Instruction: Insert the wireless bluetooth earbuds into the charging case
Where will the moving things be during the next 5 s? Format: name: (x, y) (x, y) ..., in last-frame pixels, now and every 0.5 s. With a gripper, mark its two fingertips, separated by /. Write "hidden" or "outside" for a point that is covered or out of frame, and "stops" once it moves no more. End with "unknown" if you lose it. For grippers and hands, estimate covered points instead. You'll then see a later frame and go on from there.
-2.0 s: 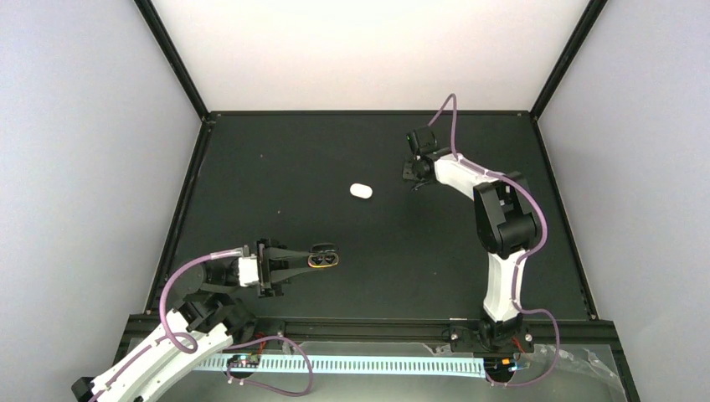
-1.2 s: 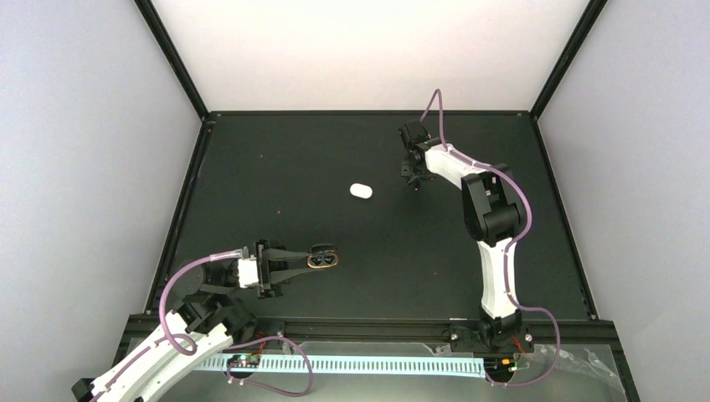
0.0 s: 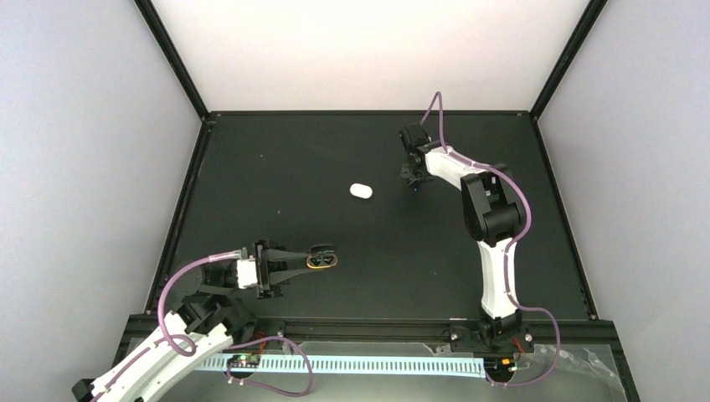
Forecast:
black charging case: (322, 257) (322, 257) (322, 257) (328, 243) (339, 220) (350, 197) (358, 190) (360, 185) (364, 184) (381, 196) (387, 198)
black earbud: (415, 187) (416, 189) (418, 196) (414, 194) (406, 186) (398, 177) (392, 179) (389, 184) (398, 191) (403, 195) (400, 198)
left gripper: (324, 254)/(325, 267) (324, 254)/(325, 267) (324, 254)/(325, 267) (330, 242)/(332, 254) (341, 220)/(343, 233) (352, 198)/(355, 212) (360, 191)/(361, 204) (362, 188)/(363, 201) (366, 187)/(365, 201) (384, 197)/(381, 211) (390, 200)/(387, 214)
right gripper: (414, 189)/(410, 183) (416, 190)/(413, 186) (418, 197)/(414, 192) (414, 196)/(411, 190) (406, 188)/(405, 181) (398, 180)/(399, 172) (391, 181)/(394, 174) (387, 187)/(391, 180) (397, 194)/(400, 186) (403, 199)/(406, 191) (400, 201)/(402, 193)

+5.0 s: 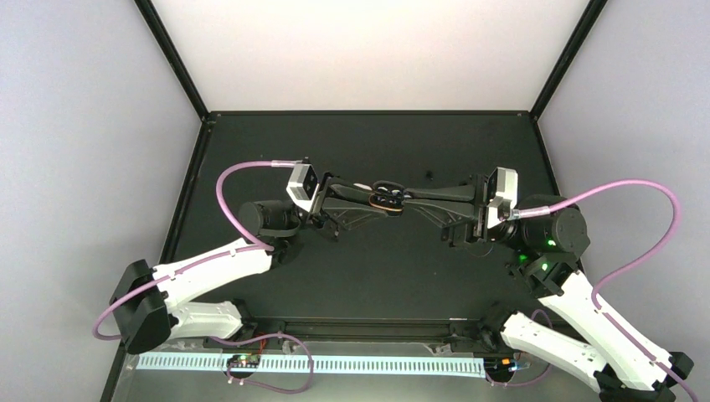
right gripper: (399, 201)/(402, 193) (399, 202)/(402, 194) (398, 205)/(400, 197) (399, 204)/(401, 197) (399, 202)/(401, 194) (398, 201)/(402, 192) (398, 201)/(402, 190) (398, 204)/(403, 186) (408, 203)/(416, 177) (414, 203)/(427, 172) (405, 199)/(419, 170)

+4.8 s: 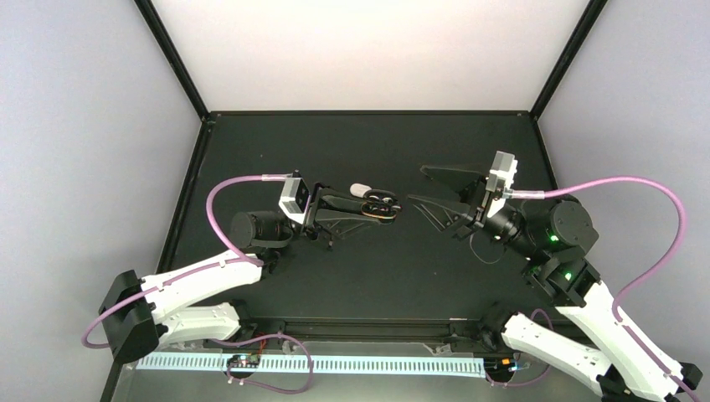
black charging case: (380, 205) (380, 205) (380, 205) (380, 205) (380, 203) (380, 201) (380, 199) (381, 198) (384, 197) (386, 187) (388, 176)
black earbud: (389, 208) (389, 208) (389, 208) (388, 208) (388, 207) (388, 204) (387, 202) (388, 202) (391, 201) (393, 189) (396, 177)
left gripper: (384, 208)/(380, 221) (384, 208)/(380, 221) (384, 208)/(380, 221) (384, 207)/(380, 220) (384, 206)/(380, 219) (383, 204)/(380, 217) (383, 202)/(380, 215) (385, 201)/(382, 215) (387, 200)/(385, 214) (388, 189)/(389, 202) (389, 177)/(392, 190)
right gripper: (407, 198)/(420, 169) (399, 202)/(415, 173) (398, 206)/(413, 176) (396, 208)/(410, 178) (394, 209)/(407, 178) (392, 209)/(404, 177) (390, 209)/(401, 176) (386, 206)/(396, 172) (383, 200)/(393, 165) (392, 184)/(410, 158) (401, 169)/(427, 150)

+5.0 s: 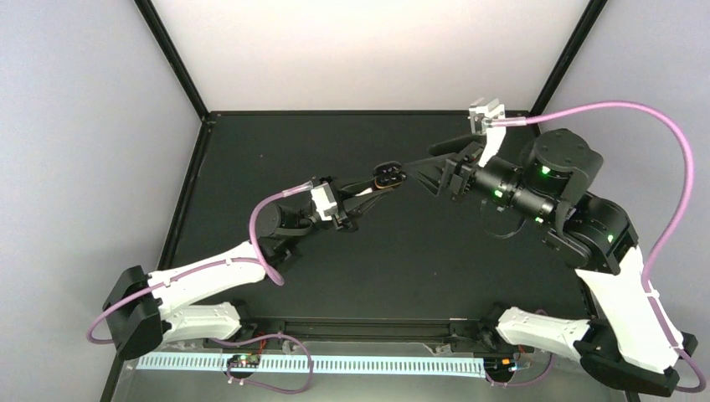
black charging case: (388, 175) (387, 168) (388, 169) (388, 168) (389, 165) (390, 158) (392, 153) (385, 161) (371, 176) (356, 194) (338, 220)
black earbud: (396, 177) (394, 170) (395, 171) (395, 170) (395, 167) (396, 159) (397, 154) (391, 162) (378, 177) (363, 196) (346, 221)
left gripper: (389, 177)/(393, 189) (387, 171)/(392, 182) (388, 172)/(393, 183) (388, 171)/(393, 183) (388, 169)/(393, 180) (386, 162)/(393, 171) (386, 158)/(394, 166) (381, 164)/(388, 174) (369, 179)/(376, 190) (356, 196)/(362, 209) (339, 221)/(344, 234)
right gripper: (402, 168)/(428, 150) (401, 170)/(426, 154) (396, 169)/(419, 152) (397, 167)/(420, 151) (397, 165)/(420, 150) (399, 157)/(418, 142) (400, 152)/(418, 138) (406, 159)/(423, 148) (417, 175)/(429, 167) (425, 184)/(431, 176) (427, 182)/(426, 169)

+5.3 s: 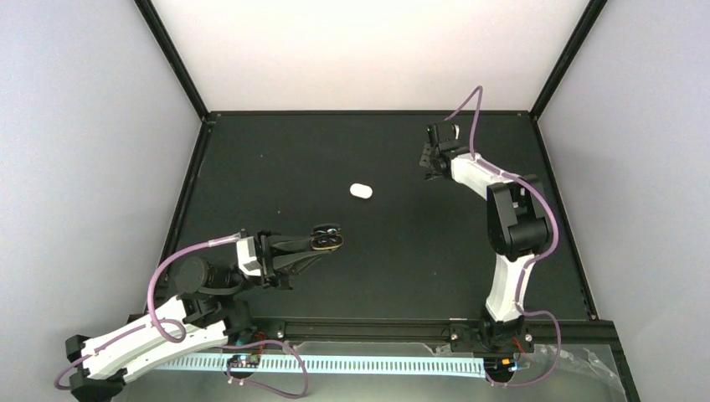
black earbud: (429, 174) (429, 175) (429, 175) (429, 177) (429, 179) (429, 193) (429, 209) (430, 220) (430, 221) (432, 219) (441, 211)
left gripper: (328, 238)/(332, 251) (333, 238)/(336, 250) (337, 238)/(341, 250) (338, 238)/(341, 250) (337, 238)/(341, 250) (338, 240)/(341, 252) stops
right gripper: (428, 181)/(423, 164) (428, 180)/(422, 164) (428, 178)/(422, 164) (429, 179)/(423, 169) (429, 182)/(426, 174) (429, 195)/(426, 188) (429, 211)/(426, 205) (430, 222)/(426, 216) (430, 223)/(427, 217) (432, 221)/(428, 215) (441, 213)/(438, 206)

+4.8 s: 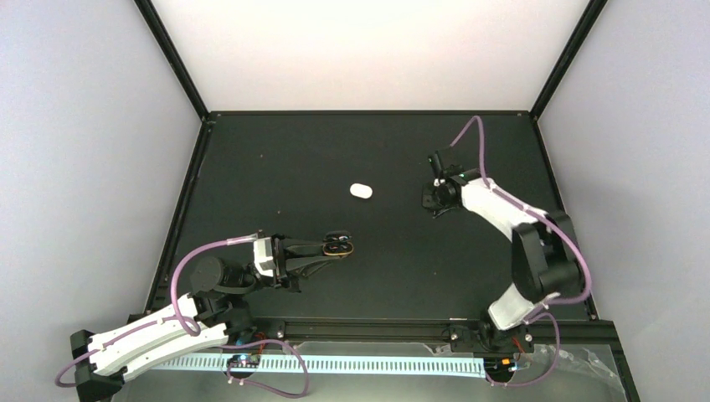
black charging case: (338, 244) (354, 225) (372, 203) (371, 197) (350, 211) (347, 215) stops
black earbud: (345, 247) (360, 227) (378, 204) (378, 198) (357, 212) (354, 216) stops
black earbud: (434, 215) (443, 188) (440, 163) (402, 179) (339, 208) (334, 211) stops
left gripper: (341, 245)/(343, 258) (355, 226)/(358, 239) (372, 205)/(376, 217) (371, 199)/(377, 210) (350, 212)/(355, 224) (347, 215)/(352, 228) stops
right gripper: (434, 218)/(430, 211) (443, 192)/(442, 184) (440, 167)/(442, 158) (401, 181)/(404, 173) (339, 211)/(339, 204) (334, 213)/(334, 205) stops

